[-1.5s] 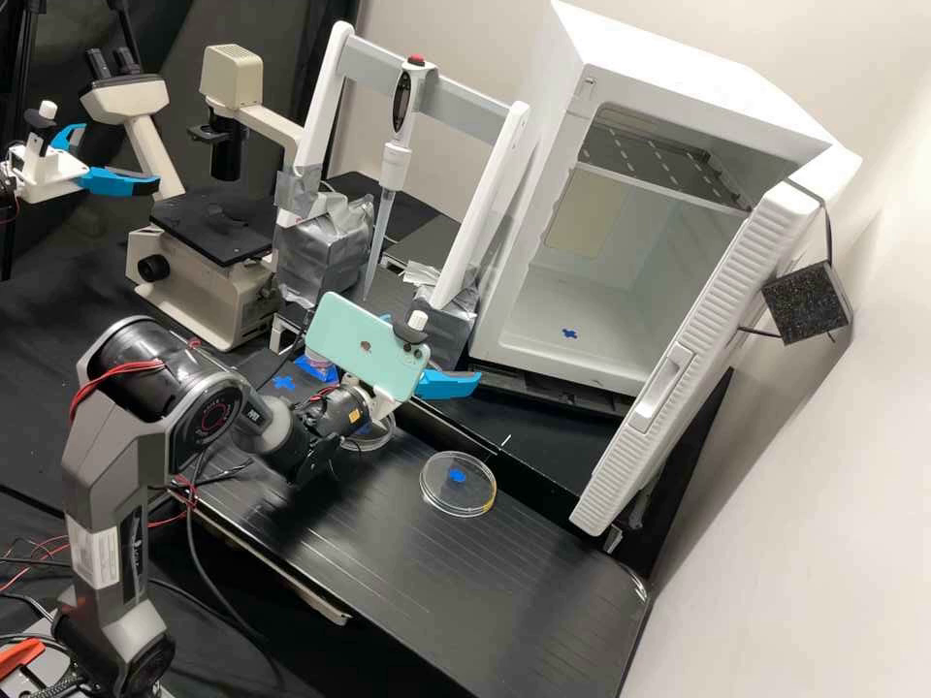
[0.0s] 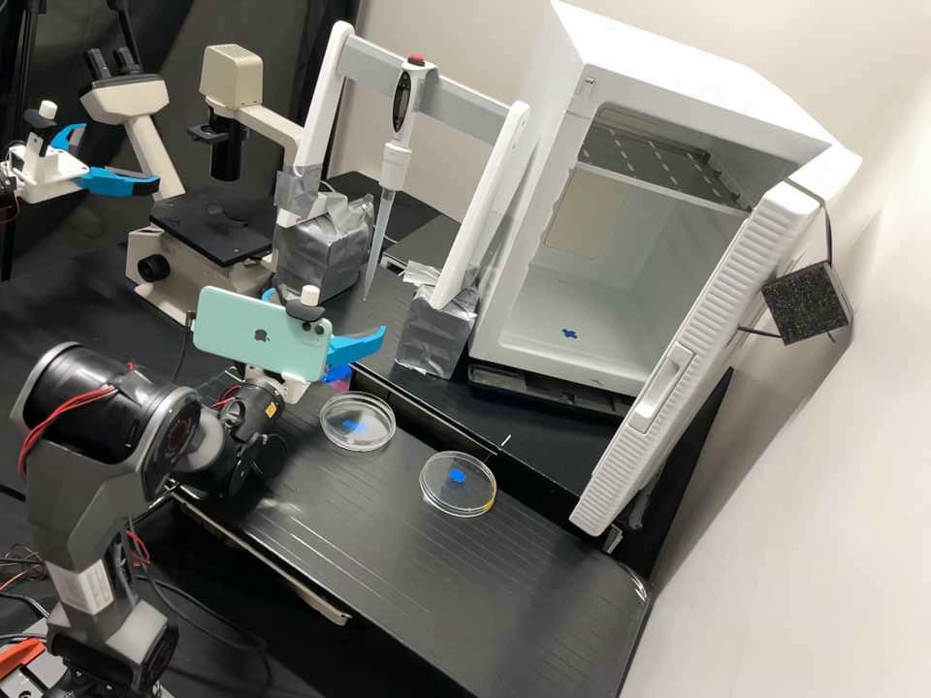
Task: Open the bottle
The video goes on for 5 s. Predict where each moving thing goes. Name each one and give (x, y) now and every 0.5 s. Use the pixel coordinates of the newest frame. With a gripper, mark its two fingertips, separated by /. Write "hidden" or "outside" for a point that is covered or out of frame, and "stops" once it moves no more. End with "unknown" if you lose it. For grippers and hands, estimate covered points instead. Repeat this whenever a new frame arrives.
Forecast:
robot's right gripper: (389, 331)/(275, 290) (389, 340)/(279, 298) (347, 319)/(332, 313) (352, 330)/(338, 324) (353, 327)/(338, 321) (352, 326)/(337, 321) (350, 326)/(335, 320) (350, 325)/(335, 319) (362, 314)/(347, 308) (363, 307)/(347, 300) (327, 328)/(311, 322)

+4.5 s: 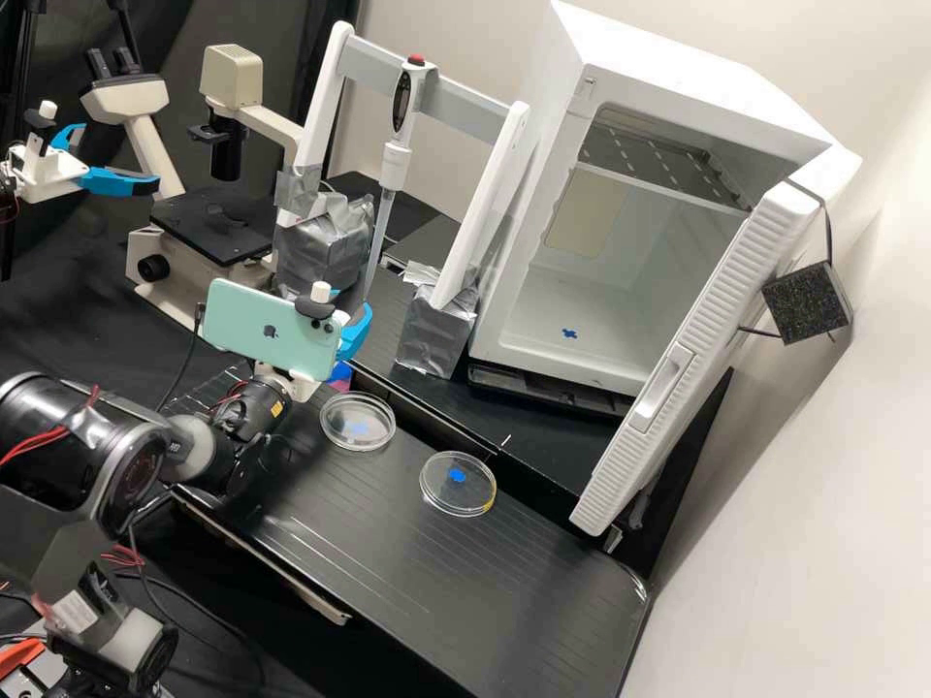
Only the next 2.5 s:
robot's right gripper: (363, 307)/(347, 300) (327, 328)/(311, 322) (306, 340)/(290, 334) (360, 370)/(243, 329) (364, 371)/(248, 329) (421, 350)/(307, 293)

